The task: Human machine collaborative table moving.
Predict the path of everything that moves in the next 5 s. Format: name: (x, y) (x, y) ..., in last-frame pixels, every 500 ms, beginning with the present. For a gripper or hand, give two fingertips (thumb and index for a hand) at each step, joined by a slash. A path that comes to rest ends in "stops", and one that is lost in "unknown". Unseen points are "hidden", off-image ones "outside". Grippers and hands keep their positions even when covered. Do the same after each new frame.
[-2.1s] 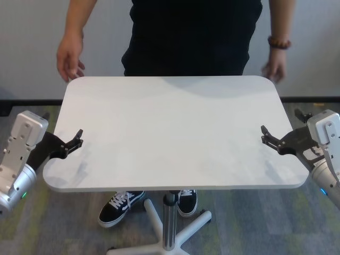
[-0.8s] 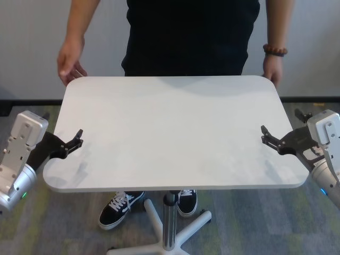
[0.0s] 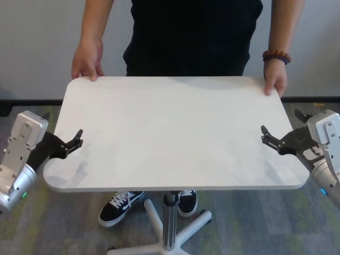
left gripper: (47, 113)/(81, 130) (47, 113)/(81, 130) (37, 127)/(71, 147) (27, 141)/(60, 164) (20, 157)/(52, 182) (19, 176)/(48, 202) (20, 186)/(47, 212) (28, 183)/(53, 209) (41, 179)/(63, 205) (50, 174)/(71, 198) (56, 167)/(77, 191)
right gripper: (296, 110)/(262, 126) (296, 110)/(262, 126) (288, 127)/(256, 147) (280, 143)/(250, 169) (272, 160)/(245, 189) (265, 178)/(240, 207) (261, 186)/(238, 216) (259, 182)/(237, 213) (254, 180)/(234, 211) (256, 179)/(237, 209) (256, 177)/(236, 207)
hand on the left: (94, 80)/(75, 81) (98, 78)/(80, 78) (98, 78)/(79, 79) (98, 77)/(78, 79) (97, 77)/(77, 80) (96, 76)/(75, 81) (88, 77)/(72, 86) (72, 83)/(67, 92) (62, 89)/(67, 94) (63, 91)/(67, 94) (60, 91)/(65, 96)
hand on the right: (268, 95)/(280, 97) (272, 97)/(282, 98) (271, 97)/(282, 97) (270, 97)/(282, 97) (260, 95)/(278, 98) (239, 91)/(269, 102) (227, 89)/(264, 105) stops

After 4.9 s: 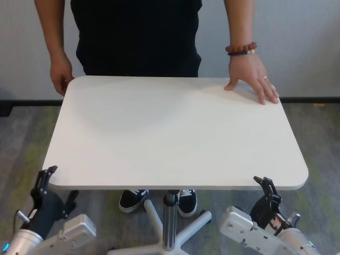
left gripper: (54, 167)/(75, 191) (63, 166)/(82, 189) (69, 165)/(86, 189) (71, 164)/(87, 188) stops
right gripper: (256, 177)/(236, 208) (256, 175)/(237, 205) (257, 174)/(238, 203) (254, 171)/(236, 201) (251, 168)/(234, 198) (250, 164)/(233, 194) (249, 161)/(233, 190) stops
hand on the left: (61, 91)/(65, 96) (60, 91)/(65, 96) (60, 91)/(65, 96) (57, 92)/(63, 98) (58, 90)/(62, 103) (70, 89)/(62, 100) (82, 87)/(62, 97) (83, 88)/(64, 95) (84, 90)/(65, 94) stops
hand on the right: (225, 89)/(263, 104) (225, 89)/(263, 104) (224, 88)/(262, 103) (225, 88)/(263, 103) (226, 89)/(264, 104) (239, 87)/(264, 102) (251, 84)/(265, 100) (254, 86)/(270, 100) (257, 88)/(275, 99) (260, 89)/(280, 99) (260, 89)/(280, 98)

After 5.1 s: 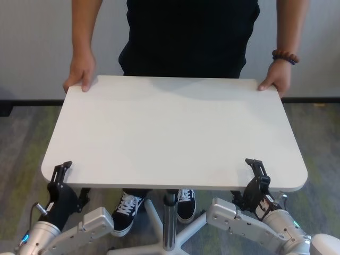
left gripper: (69, 162)/(87, 186) (67, 149)/(85, 177) (73, 147)/(87, 175) (71, 149)/(82, 177) (70, 153)/(81, 180) (71, 155)/(82, 181) (71, 155)/(82, 181) (72, 156)/(81, 178) (73, 158)/(80, 176) (74, 161)/(79, 172) (75, 163)/(78, 169)
right gripper: (248, 160)/(233, 189) (248, 160)/(233, 189) (248, 160)/(233, 189) (248, 160)/(233, 189) (248, 160)/(233, 189) (248, 160)/(233, 189) (248, 160)/(233, 189) (246, 163)/(235, 185) (244, 165)/(237, 181) (243, 167)/(239, 177) (243, 167)/(239, 176)
hand on the left: (85, 91)/(67, 93) (87, 89)/(70, 91) (88, 88)/(70, 90) (87, 89)/(69, 90) (87, 89)/(69, 90) (87, 89)/(69, 91) (87, 89)/(69, 91) (86, 88)/(69, 89) (85, 88)/(70, 87) (84, 86)/(72, 84) (84, 85)/(73, 82)
hand on the right: (260, 89)/(280, 98) (263, 90)/(280, 96) (264, 91)/(280, 94) (264, 91)/(280, 95) (264, 91)/(280, 96) (265, 90)/(280, 96) (265, 90)/(280, 96) (266, 90)/(281, 97) (267, 89)/(281, 97) (273, 91)/(282, 99) (286, 95)/(285, 106)

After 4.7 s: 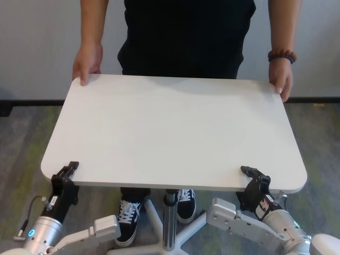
white rolling table: (174, 140) (174, 140) (174, 140) (174, 140) (175, 140) (178, 137) (180, 134) (179, 131) (177, 128) (174, 126) (169, 126)
left gripper: (75, 163)/(78, 169) (75, 163)/(78, 169) (75, 163)/(78, 169) (75, 163)/(78, 169) (77, 160)/(80, 167) (81, 157)/(83, 164) (84, 156)/(86, 163) (90, 151)/(91, 159) (94, 148)/(95, 156) (97, 147)/(98, 154) (98, 147)/(99, 155)
right gripper: (243, 167)/(239, 176) (243, 167)/(239, 176) (243, 167)/(239, 176) (243, 167)/(239, 176) (242, 167)/(239, 176) (242, 163)/(238, 172) (242, 159)/(238, 168) (240, 154)/(236, 163) (237, 148)/(234, 157) (234, 143)/(231, 152) (232, 140)/(229, 149)
hand on the left: (83, 85)/(74, 82) (84, 86)/(73, 82) (84, 86)/(74, 82) (82, 86)/(74, 82) (86, 84)/(77, 81) (88, 83)/(78, 79) (88, 80)/(77, 76) (89, 76)/(77, 72) (88, 73)/(75, 69) (86, 71)/(71, 68) (81, 71)/(64, 68)
hand on the right: (278, 93)/(284, 101) (291, 96)/(286, 108) (286, 104)/(288, 113) (283, 107)/(288, 114) (282, 107)/(290, 114) (284, 103)/(294, 110) (285, 96)/(295, 104) (283, 92)/(293, 100) (279, 85)/(289, 93) (273, 78)/(283, 87) (265, 76)/(276, 85)

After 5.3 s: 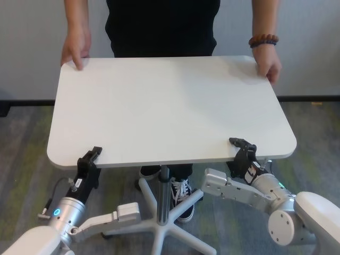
right gripper: (231, 139)/(228, 148) (231, 136)/(227, 145) (229, 134)/(226, 143) (229, 133)/(226, 142) stops
hand on the left: (80, 70)/(62, 68) (77, 71)/(59, 69) (75, 73)/(57, 71) (74, 74)/(56, 72) (73, 74)/(55, 73) (73, 76)/(56, 74) (73, 76)/(56, 74) (74, 76)/(56, 74) (74, 76)/(57, 74) (77, 74)/(60, 73) (79, 72)/(61, 71)
hand on the right: (261, 76)/(273, 83) (257, 75)/(268, 82) (254, 73)/(265, 81) (253, 72)/(264, 81) (252, 72)/(263, 81) (252, 73)/(263, 81) (252, 73)/(263, 81) (252, 74)/(263, 81) (252, 74)/(263, 82) (254, 75)/(266, 81) (255, 76)/(267, 81)

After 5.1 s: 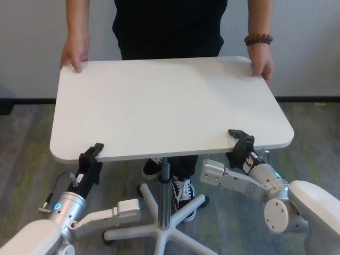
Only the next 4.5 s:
white rolling table: (167, 122) (169, 122) (169, 122) (171, 120) (173, 118) (175, 117) stops
left gripper: (100, 144)/(102, 151) (100, 144)/(101, 151) (99, 144)/(101, 152) (102, 143)/(103, 151) (105, 141)/(106, 149) (106, 140)/(107, 148) (106, 140)/(107, 148) (106, 140)/(107, 148) (106, 137)/(108, 149) (105, 133)/(109, 150)
right gripper: (230, 131)/(227, 140) (230, 131)/(227, 140) (230, 131)/(227, 140) (230, 131)/(227, 140) (230, 131)/(227, 140) (230, 131)/(227, 140) (230, 131)/(227, 140) (230, 131)/(227, 140) (231, 129)/(225, 143) (233, 125)/(223, 147)
hand on the left: (79, 72)/(61, 71) (82, 70)/(65, 68) (82, 69)/(65, 68) (85, 68)/(68, 66) (88, 66)/(71, 64) (90, 65)/(73, 63) (90, 65)/(74, 63) (91, 64)/(74, 63) (93, 64)/(76, 63) (94, 65)/(78, 63)
hand on the right: (256, 76)/(267, 81) (258, 77)/(270, 82) (259, 77)/(270, 82) (261, 76)/(272, 81) (263, 73)/(275, 79) (265, 73)/(276, 78) (265, 73)/(277, 79) (266, 73)/(278, 80) stops

